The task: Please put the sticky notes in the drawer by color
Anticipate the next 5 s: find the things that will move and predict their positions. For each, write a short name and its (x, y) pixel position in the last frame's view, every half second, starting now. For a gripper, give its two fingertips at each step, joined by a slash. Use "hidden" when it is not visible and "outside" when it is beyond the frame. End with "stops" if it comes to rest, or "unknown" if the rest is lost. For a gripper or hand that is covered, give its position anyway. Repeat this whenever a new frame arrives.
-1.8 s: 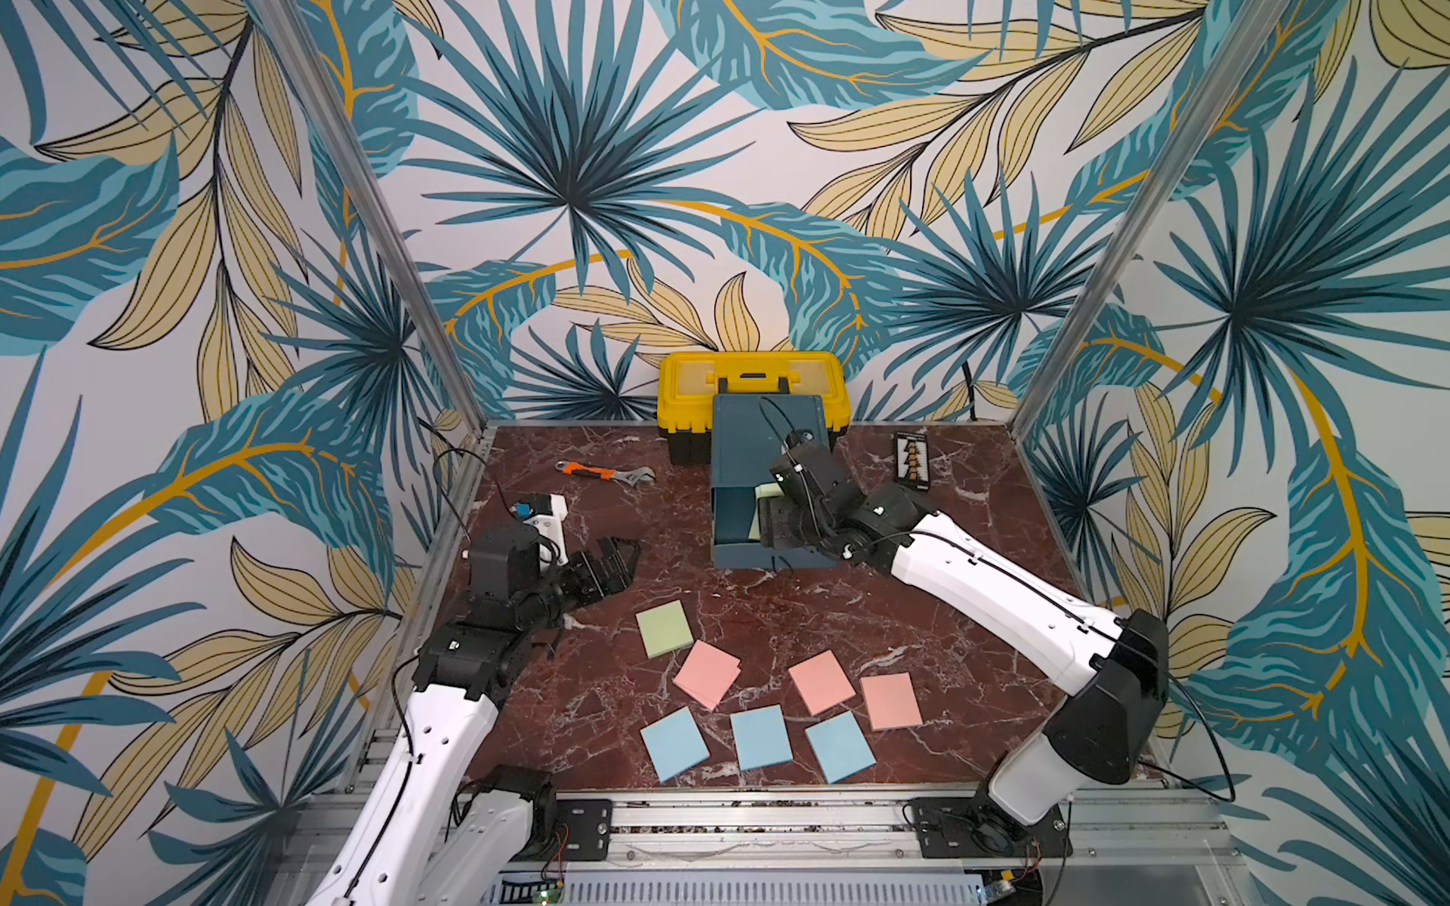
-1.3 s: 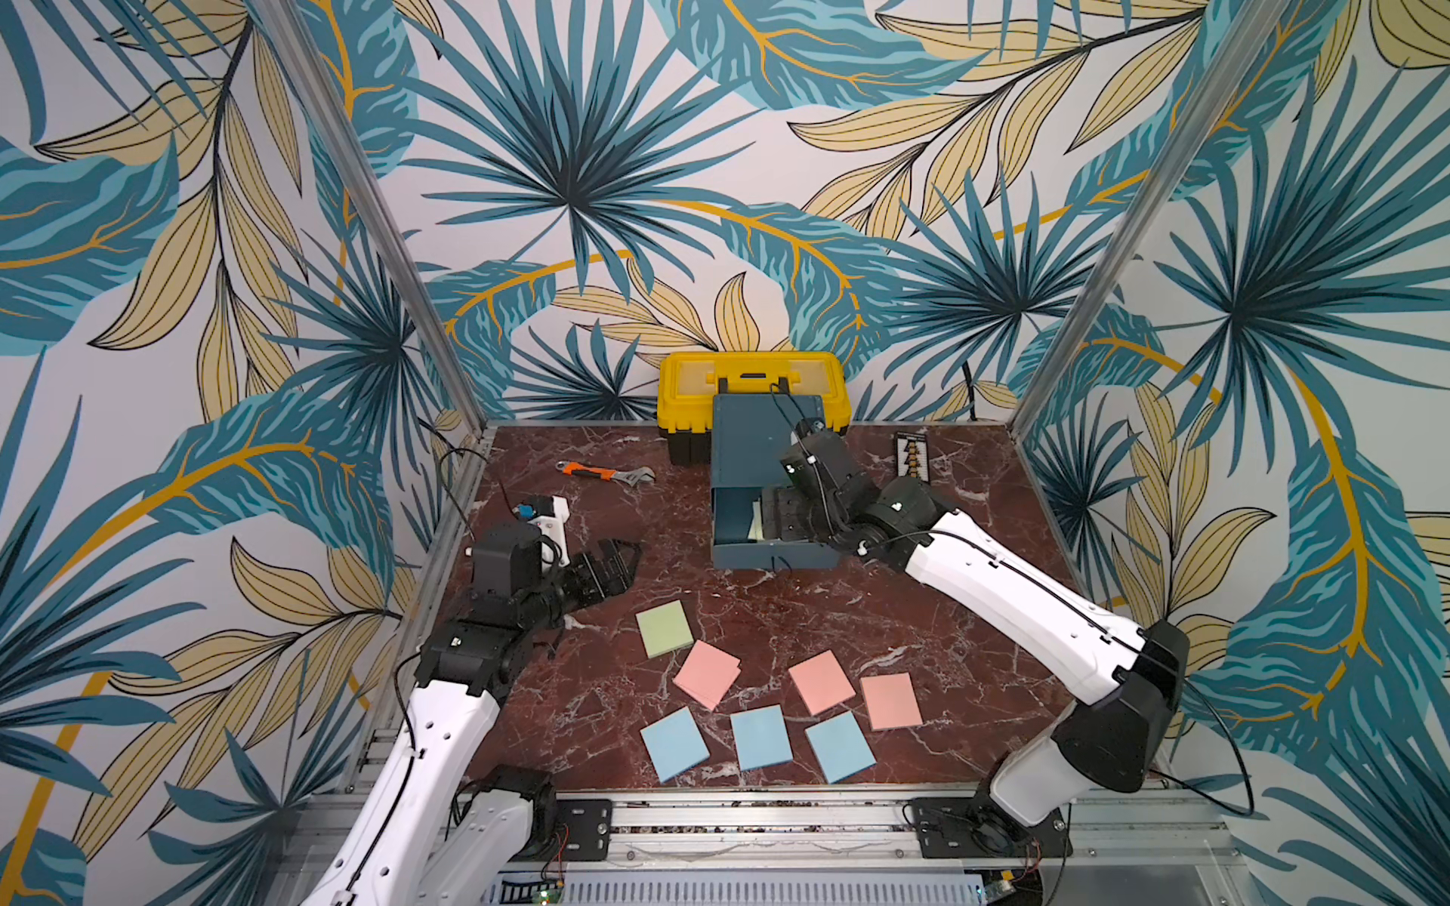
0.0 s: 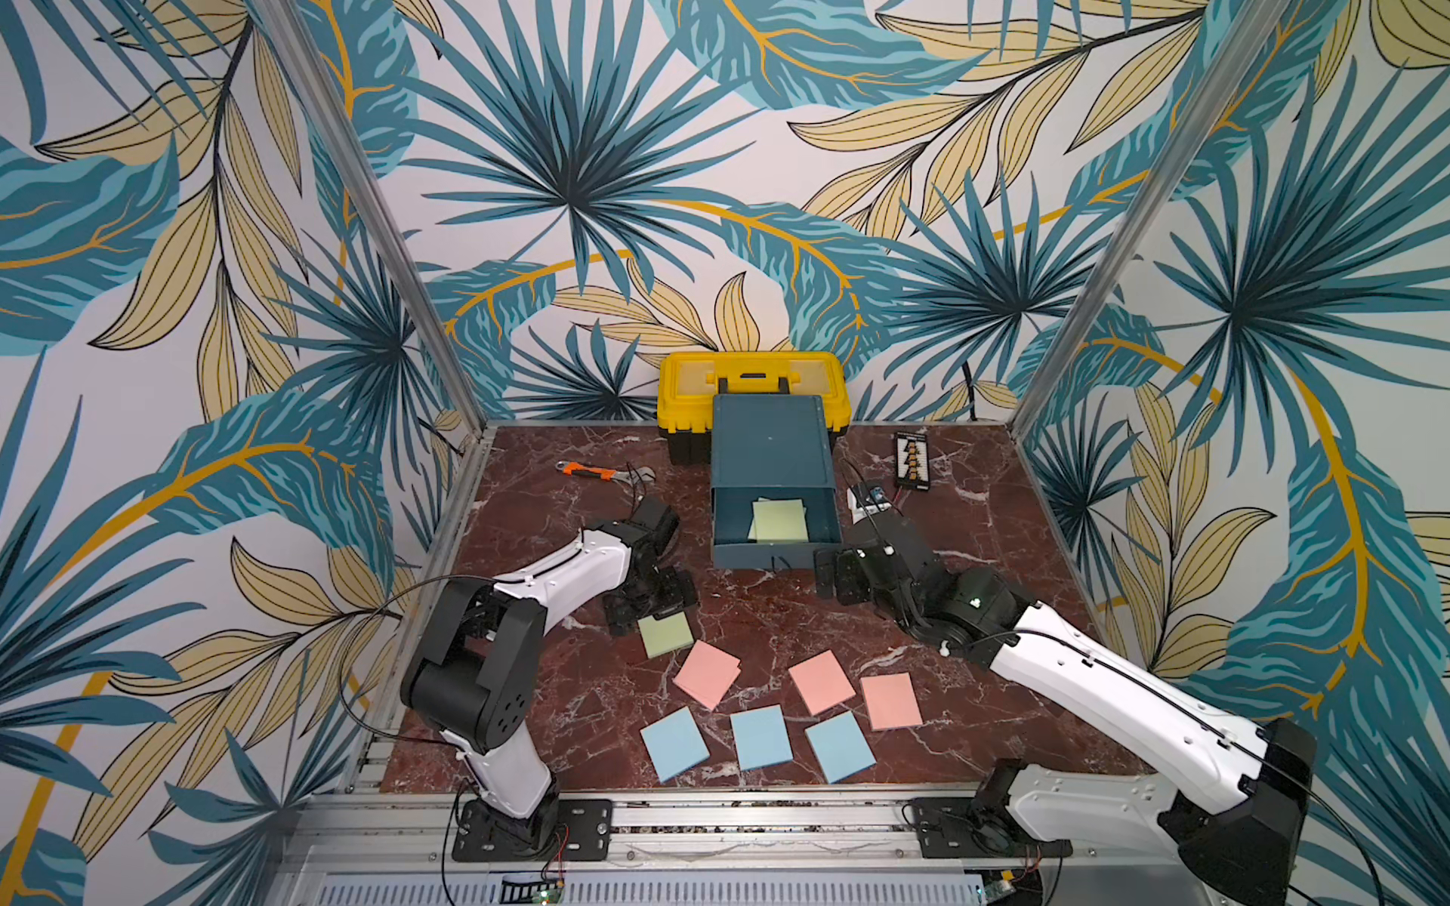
green sticky note pad: (664, 627) (664, 627) (664, 627) (663, 630) (660, 637) (655, 619) (673, 577) (708, 531) (743, 485) (763, 494) (769, 507)
robot's left gripper: (637, 631)/(689, 610) (642, 625)/(693, 605) (641, 632)/(693, 614) (641, 633)/(684, 617) (641, 634)/(681, 618) (633, 626)/(676, 608) (633, 554)/(680, 536) (671, 499)/(720, 485) (717, 473)/(766, 465) (739, 489)/(789, 485) (739, 507)/(791, 504)
robot's right gripper: (816, 554)/(879, 541) (804, 562)/(864, 548) (803, 567)/(862, 552) (803, 569)/(862, 553) (803, 569)/(862, 554) (809, 561)/(870, 548) (834, 531)/(900, 526) (841, 527)/(907, 527) stops

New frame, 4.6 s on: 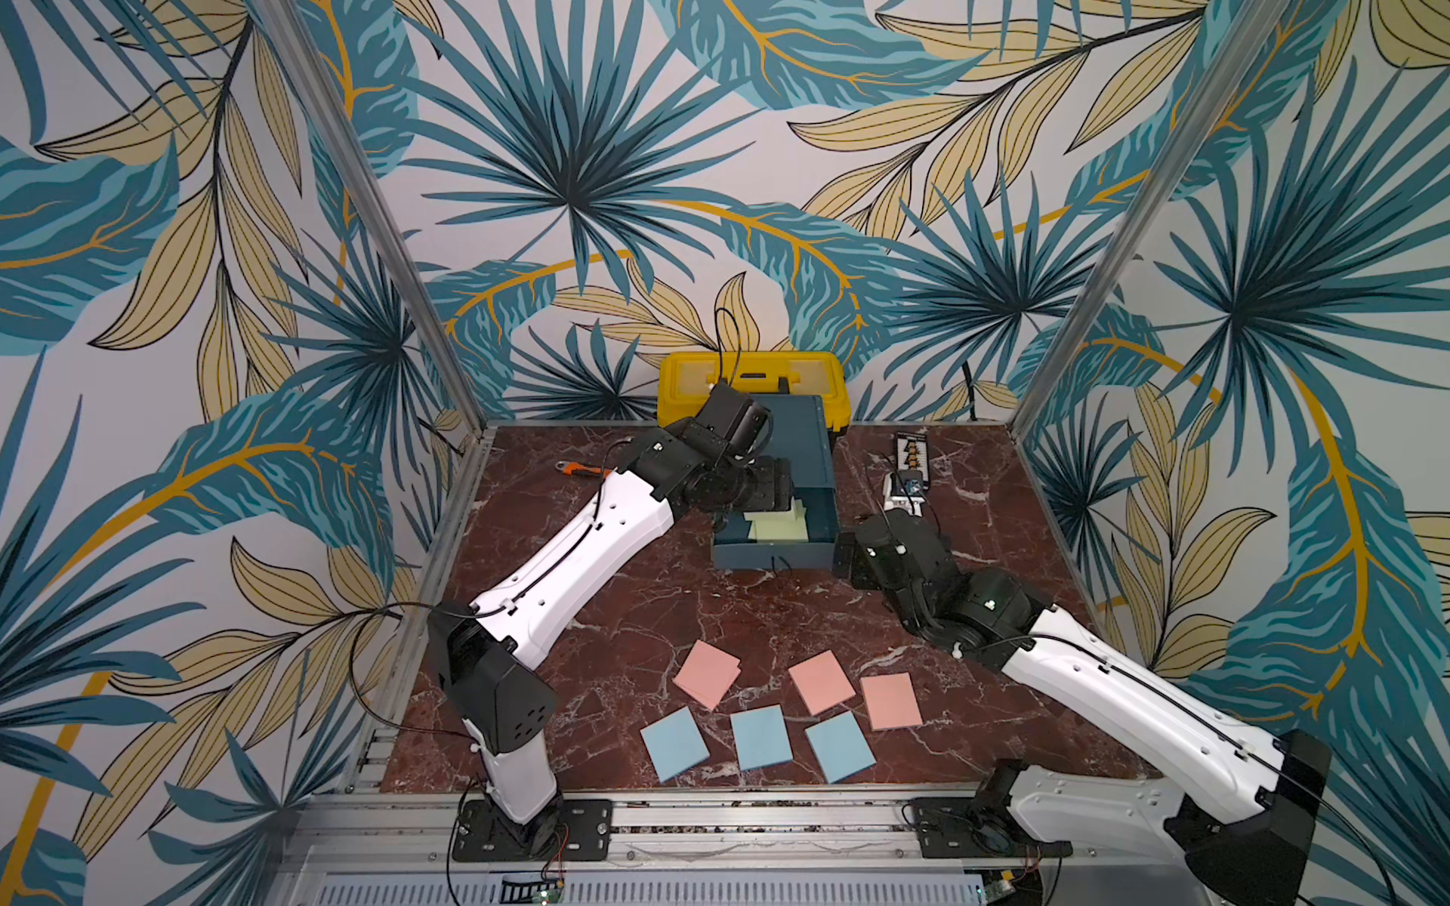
green sticky note pad: (779, 519) (779, 519) (779, 519) (779, 519) (779, 519) (779, 519) (779, 519) (780, 518) (781, 511) (777, 495) (775, 482)
teal drawer: (775, 528) (775, 528) (775, 528) (775, 528) (775, 528) (775, 528) (775, 528) (775, 527) (776, 520) (773, 504) (772, 489)
robot's left gripper: (739, 493)/(789, 490) (739, 506)/(792, 504) (737, 502)/(796, 501) (704, 483)/(767, 482) (632, 540)/(695, 528) (618, 568)/(678, 544) (605, 580)/(663, 553) (611, 593)/(667, 564) stops
robot's right gripper: (842, 532)/(909, 533) (845, 536)/(912, 536) (849, 536)/(916, 538) (850, 536)/(917, 538) (844, 551)/(898, 550) (859, 565)/(860, 565) (844, 567)/(845, 567) (837, 566)/(838, 566) (823, 560)/(824, 560) (803, 535)/(804, 535) (788, 524)/(789, 524)

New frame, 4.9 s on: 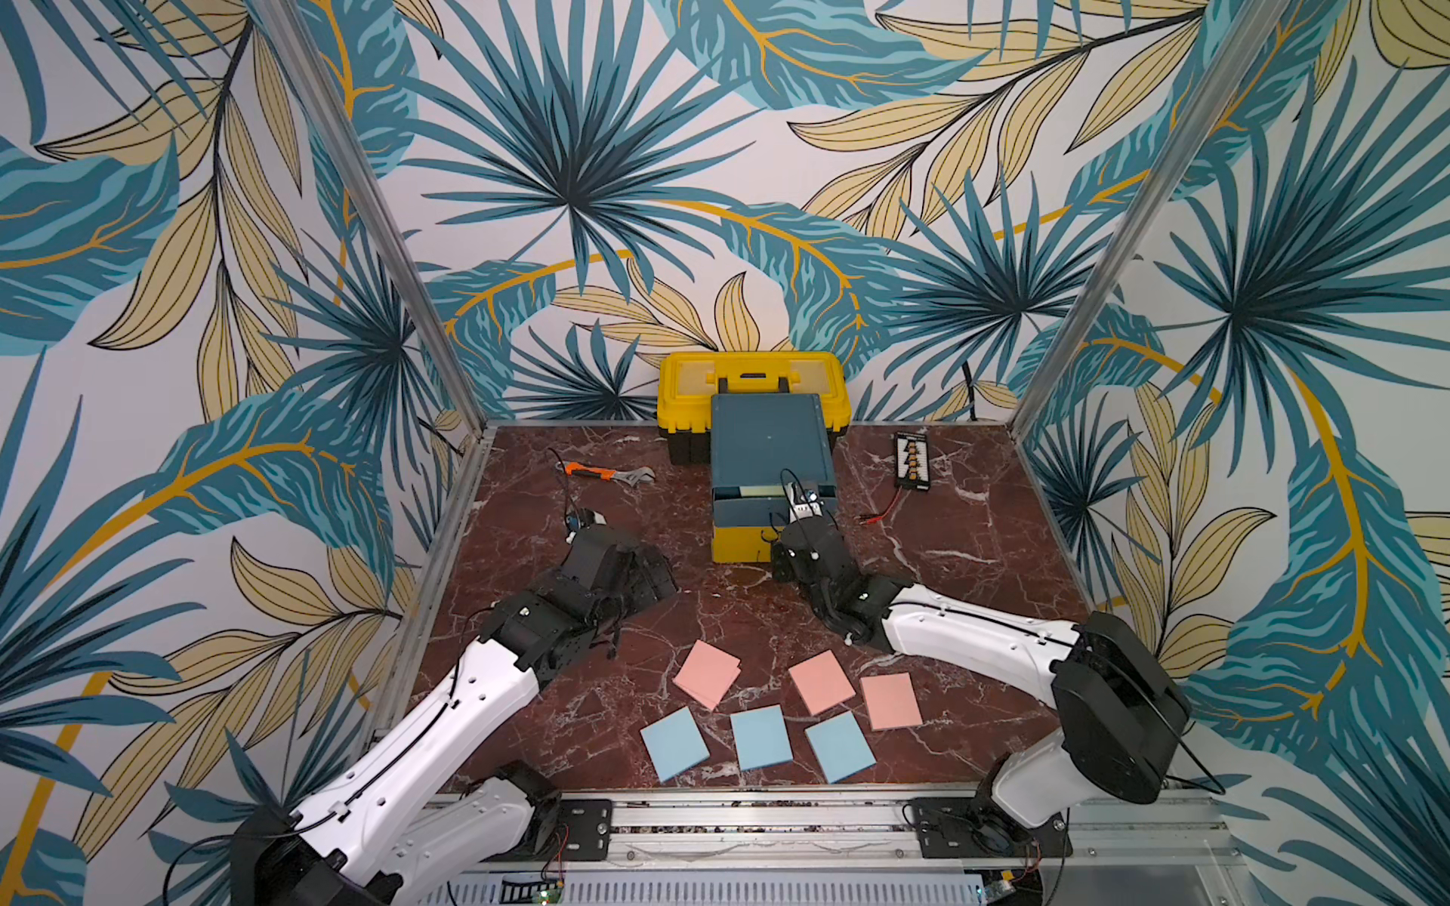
robot's left gripper: (613, 592)/(667, 564) (621, 598)/(675, 572) (625, 600)/(678, 574) (646, 594)/(698, 574) (654, 599)/(703, 581) (648, 596)/(696, 577) (643, 596)/(692, 576) stops
robot's right gripper: (789, 525)/(790, 525) (784, 510)/(784, 510) (784, 510)/(785, 510) (785, 530)/(802, 533) (754, 538)/(771, 549) (762, 548)/(771, 559) (767, 541)/(774, 552) (761, 531)/(767, 542) stops

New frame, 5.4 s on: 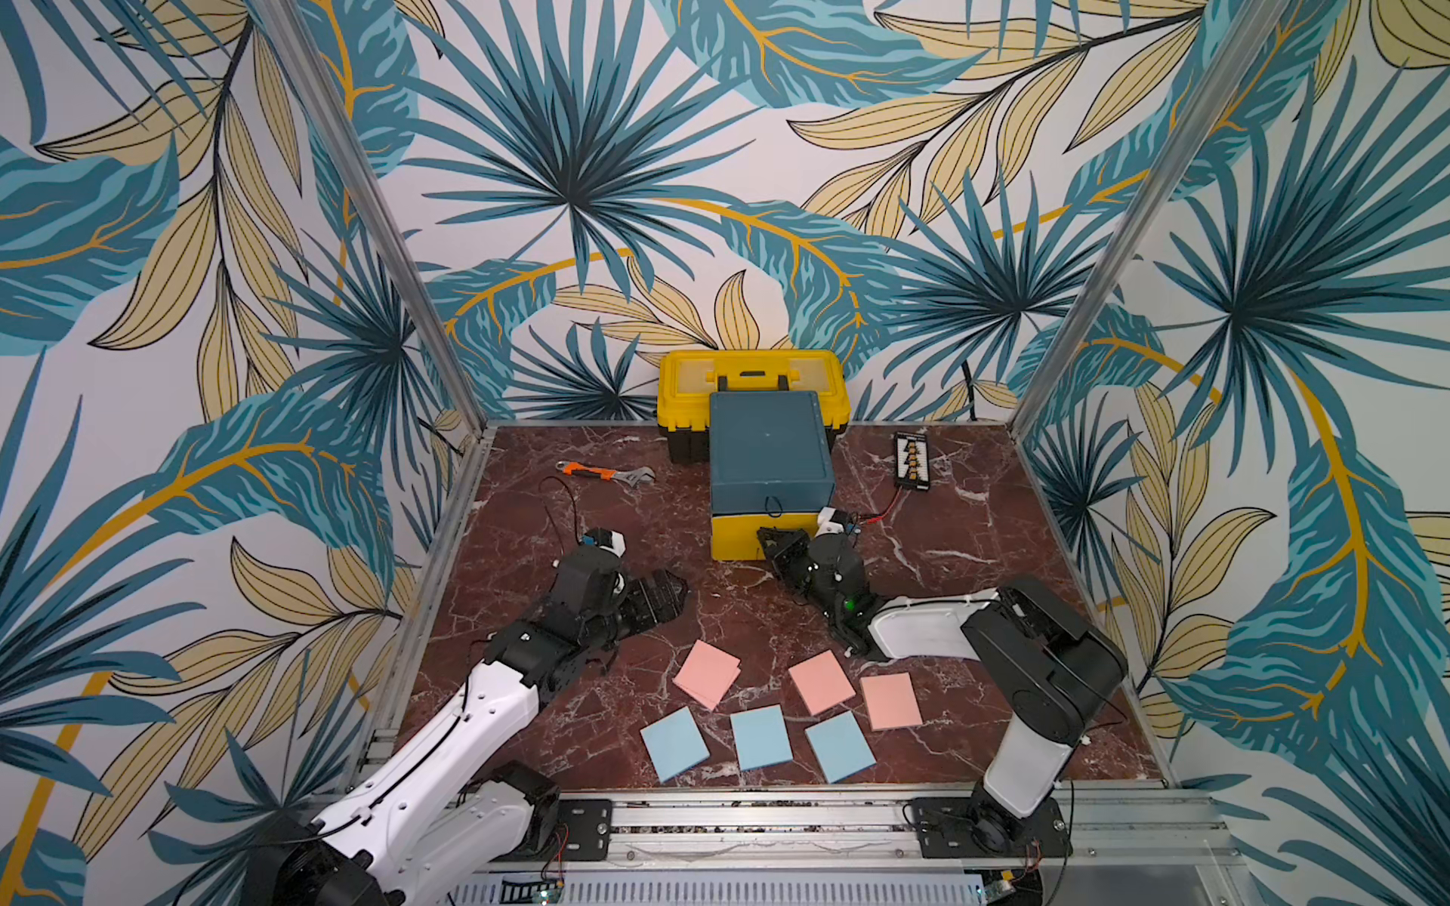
yellow drawer: (766, 521) (764, 524) (764, 529) (764, 538) (765, 548) (768, 557) (766, 557) (766, 557) (773, 559) (784, 562) (786, 562)
robot's left gripper: (638, 605)/(685, 584) (635, 607)/(682, 586) (630, 603)/(680, 584) (629, 603)/(680, 584) (626, 602)/(678, 585) (627, 605)/(679, 587) (625, 610)/(678, 593) (637, 632)/(693, 627) (665, 662)/(720, 681) (671, 670)/(725, 692) (671, 672)/(725, 693)
robot's right gripper: (761, 530)/(762, 531) (759, 537)/(760, 538) (760, 557)/(761, 558) (760, 571)/(761, 572) (758, 583)/(759, 585) (763, 596)/(764, 598) (756, 596)/(765, 609) (776, 588)/(797, 605) (830, 577)/(869, 591) (839, 586)/(884, 601) (836, 589)/(882, 605)

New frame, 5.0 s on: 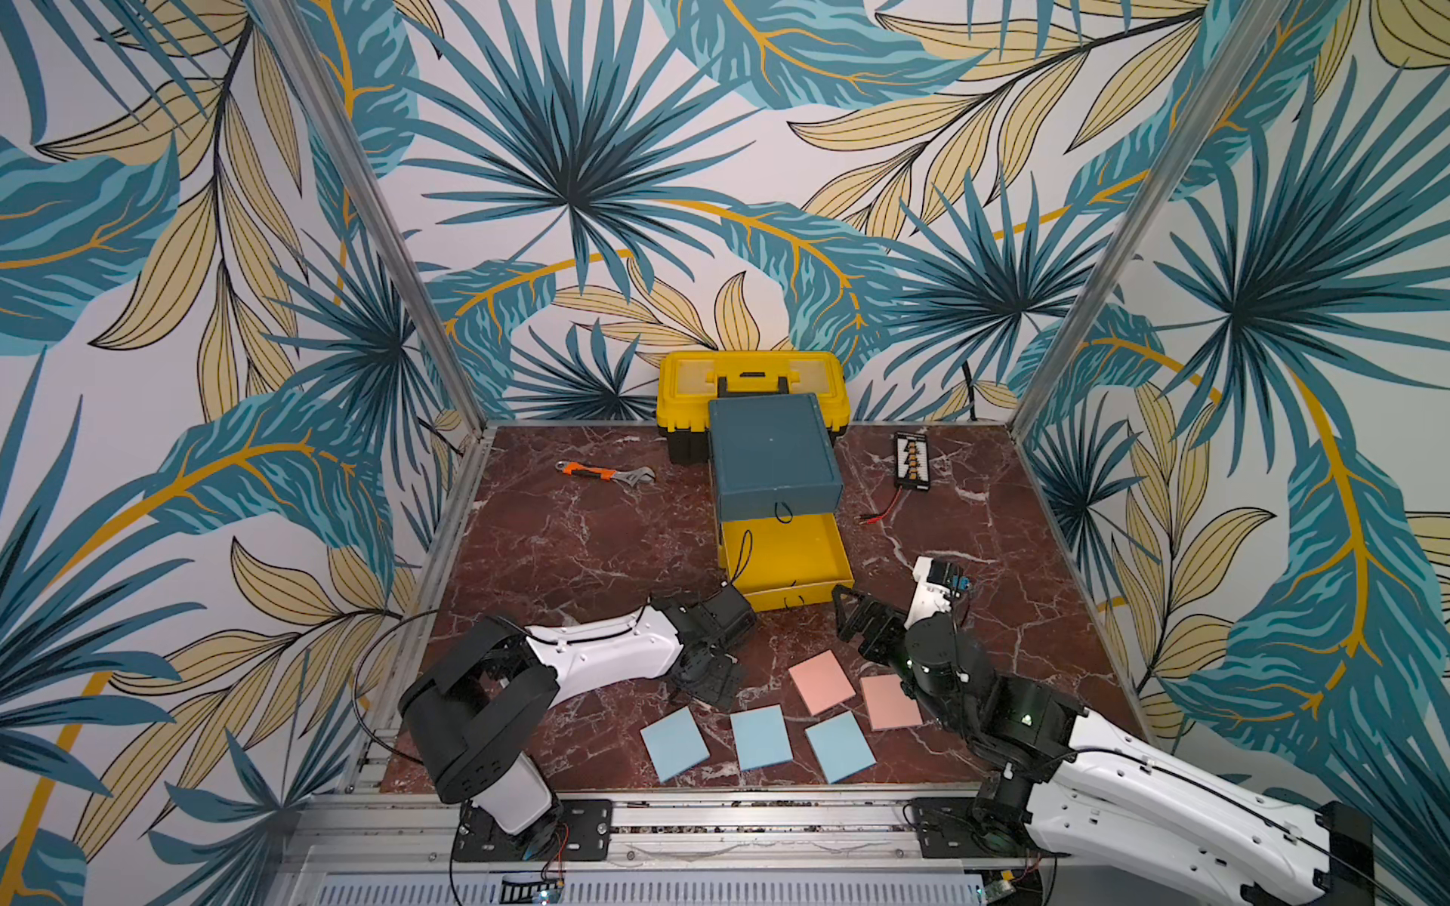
pink sticky note pad: hidden (707, 673) (707, 673) (707, 673) hidden hidden hidden hidden hidden hidden (768, 565)
robot's left gripper: (671, 672)/(725, 693) (676, 669)/(728, 690) (681, 671)/(726, 688) (680, 672)/(723, 687) (659, 679)/(703, 692) (657, 664)/(703, 676) (675, 601)/(725, 613) (716, 562)/(765, 576) (732, 550)/(778, 564) stops
robot's right gripper: (836, 589)/(882, 605) (835, 591)/(882, 607) (833, 591)/(879, 608) (830, 593)/(877, 610) (828, 592)/(874, 610) (826, 590)/(872, 608) (829, 586)/(876, 603) (859, 579)/(905, 597) (883, 586)/(931, 605) stops

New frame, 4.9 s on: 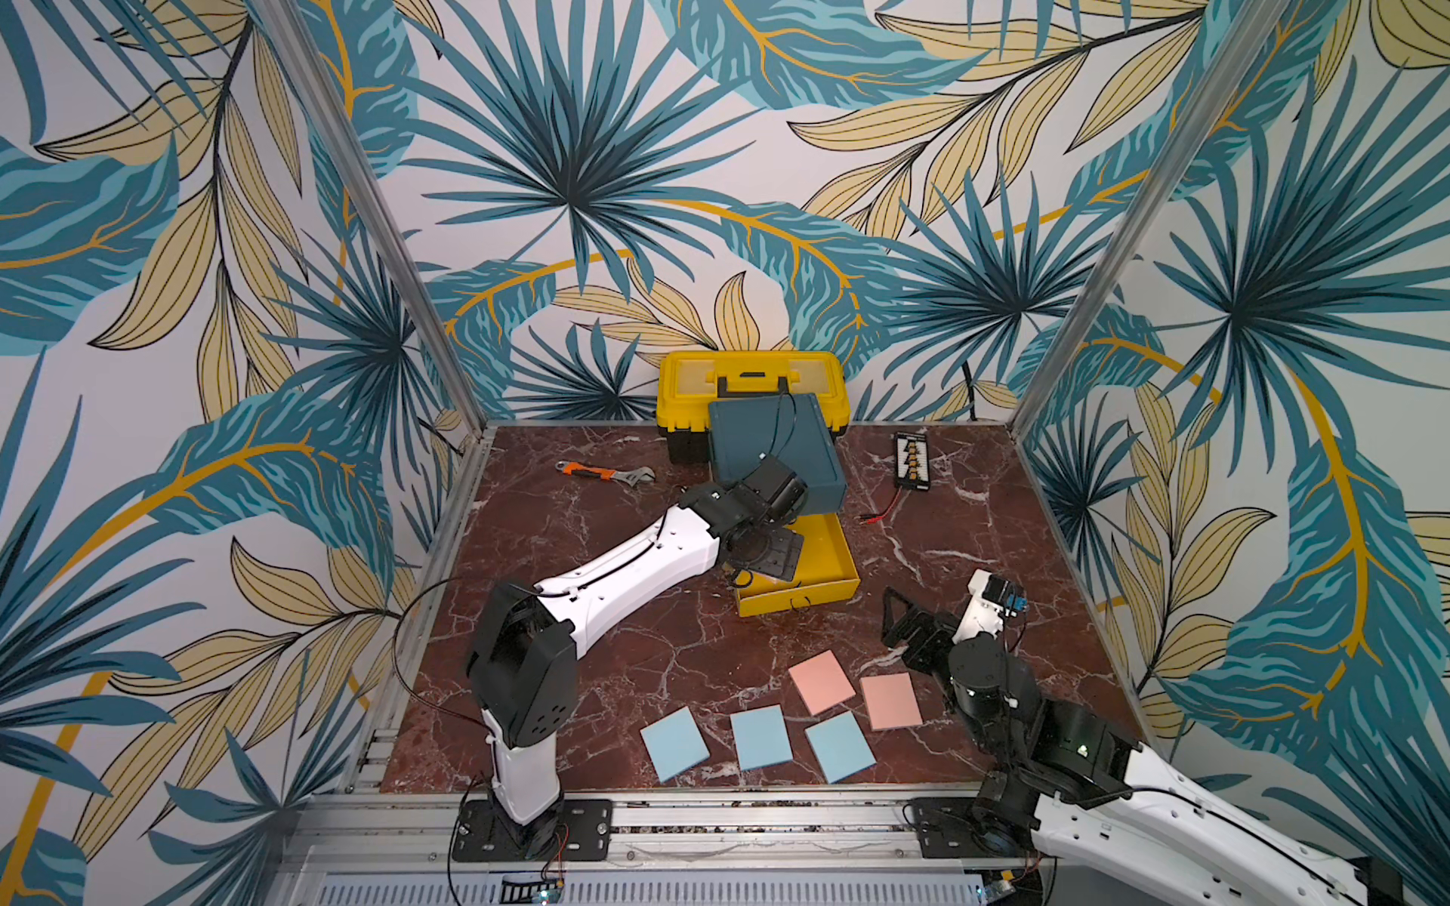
robot's left gripper: (741, 548)/(788, 560) (745, 540)/(798, 555) (720, 563)/(781, 572) (666, 612)/(729, 608) (633, 623)/(695, 612) stops
robot's right gripper: (887, 591)/(937, 610) (889, 592)/(939, 611) (887, 579)/(944, 595) (871, 632)/(932, 635) (830, 688)/(888, 678) (796, 701)/(849, 677) stops

